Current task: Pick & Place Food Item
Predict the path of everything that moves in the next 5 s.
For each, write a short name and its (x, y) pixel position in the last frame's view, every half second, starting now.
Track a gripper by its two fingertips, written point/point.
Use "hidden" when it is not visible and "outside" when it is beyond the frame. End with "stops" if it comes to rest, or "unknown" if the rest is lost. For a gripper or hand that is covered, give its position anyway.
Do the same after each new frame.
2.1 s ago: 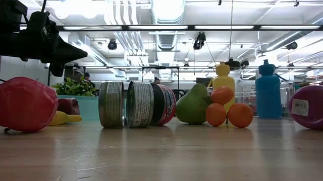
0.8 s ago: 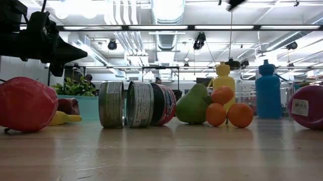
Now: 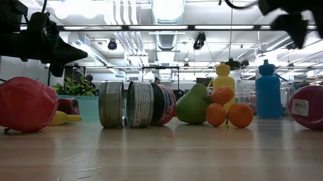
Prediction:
purple water bottle: (317, 107) (317, 107) (317, 107) (318, 107) (318, 107) (316, 107) (313, 107) (307, 108) (296, 108) (294, 108) (293, 108)
robot's right gripper: outside/(304, 49) outside outside outside outside outside outside outside outside/(315, 102) outside/(317, 99) outside

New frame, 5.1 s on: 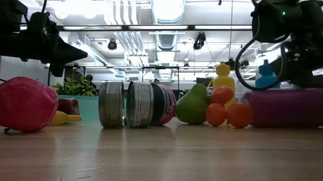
purple water bottle: (292, 108) (289, 108) (288, 108) (286, 104) (277, 81) (269, 55) (234, 39) (224, 35) (224, 25) (225, 11) (232, 4)
robot's right gripper: outside outside outside outside outside (317, 60)/(306, 64) (249, 56)/(247, 62) (248, 52)/(246, 60) (247, 44)/(248, 54) (224, 14)/(230, 30) outside/(220, 12)

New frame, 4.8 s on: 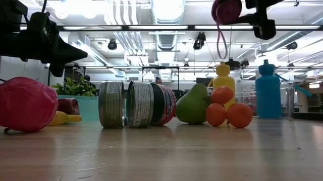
purple water bottle: (227, 6) (239, 1) (244, 14) (243, 26) (253, 41) (259, 52) (264, 62) (263, 66) (264, 68) (266, 69) (270, 71)
robot's right gripper: (218, 4)/(223, 23) outside outside/(227, 11) (232, 2)/(226, 13) (237, 18)/(232, 26) (243, 30)/(236, 37) (244, 40)/(238, 47) (243, 46)/(236, 53) (244, 46)/(237, 53) (245, 48)/(239, 56) (251, 46)/(245, 54)

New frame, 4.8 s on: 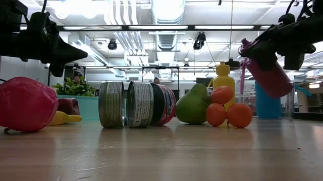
purple water bottle: (267, 70) (274, 71) (277, 71) (278, 70) (277, 71) (277, 72) (276, 71) (277, 70) (278, 69) (277, 71) (273, 70)
yellow water bottle: (224, 92) (228, 91) (230, 91) (231, 91) stops
clear plastic bin: (253, 101) (259, 101) (262, 100) (263, 100) stops
robot's right gripper: (248, 47)/(242, 55) (257, 46)/(250, 53) (259, 44)/(253, 52) (260, 47)/(254, 55) (259, 50)/(252, 58) (260, 50)/(252, 57) (261, 46)/(253, 52) (261, 44)/(254, 49) (260, 45)/(254, 52) (260, 47)/(253, 53) (256, 42)/(247, 50)

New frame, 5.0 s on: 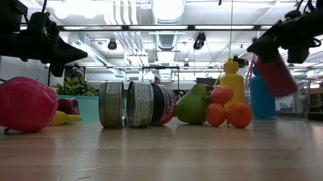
purple water bottle: (273, 70) (270, 88) (272, 94) stops
robot's right gripper: (256, 42)/(247, 50) (251, 44)/(241, 54) (249, 22)/(239, 35) outside/(240, 2) outside/(234, 6) (240, 2)/(252, 10) outside/(244, 3) (231, 5)/(239, 8) (238, 24)/(246, 25) (248, 50)/(255, 47) (246, 67)/(253, 61)

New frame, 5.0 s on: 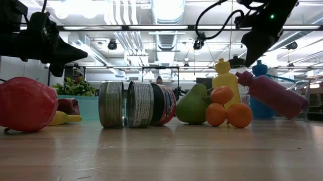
purple water bottle: (274, 95) (274, 95) (274, 95) (274, 95) (274, 95) (274, 95) (274, 95) (274, 95) (274, 95) (273, 93) (265, 85)
robot's right gripper: (246, 67)/(253, 61) (243, 74)/(251, 66) (238, 77)/(247, 69) (240, 81)/(249, 73) (241, 88)/(251, 79) (242, 88)/(252, 78) (240, 90)/(251, 80) (241, 89)/(250, 81) (242, 88)/(248, 83) (242, 88)/(248, 83) (236, 77)/(244, 73)

